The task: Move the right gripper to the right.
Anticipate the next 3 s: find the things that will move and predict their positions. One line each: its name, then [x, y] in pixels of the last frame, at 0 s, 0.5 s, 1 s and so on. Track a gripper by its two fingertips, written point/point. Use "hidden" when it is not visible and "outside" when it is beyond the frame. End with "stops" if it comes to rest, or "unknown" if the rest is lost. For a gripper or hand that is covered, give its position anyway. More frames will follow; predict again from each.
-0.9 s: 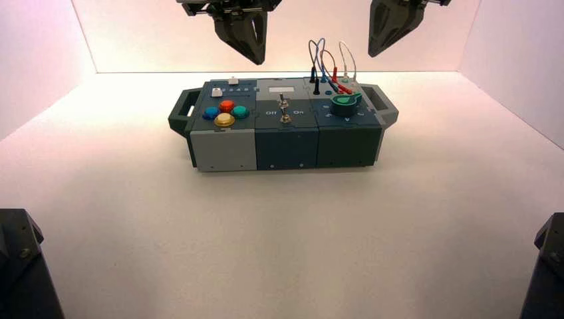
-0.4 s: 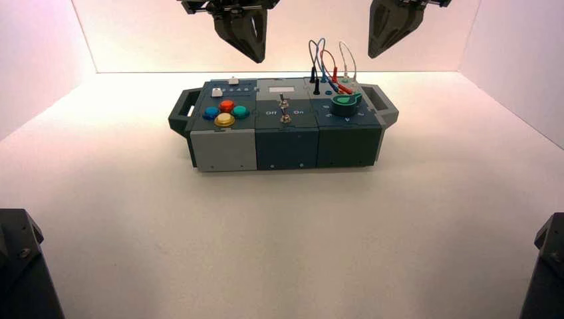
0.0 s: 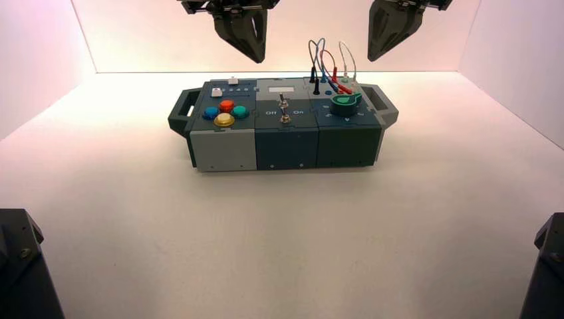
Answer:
robot's right gripper: [375, 52]/[375, 52] [378, 51]/[379, 51] [399, 49]/[399, 49] [417, 45]/[418, 45] [449, 38]/[450, 38] [473, 39]/[473, 39] [465, 38]/[465, 38]

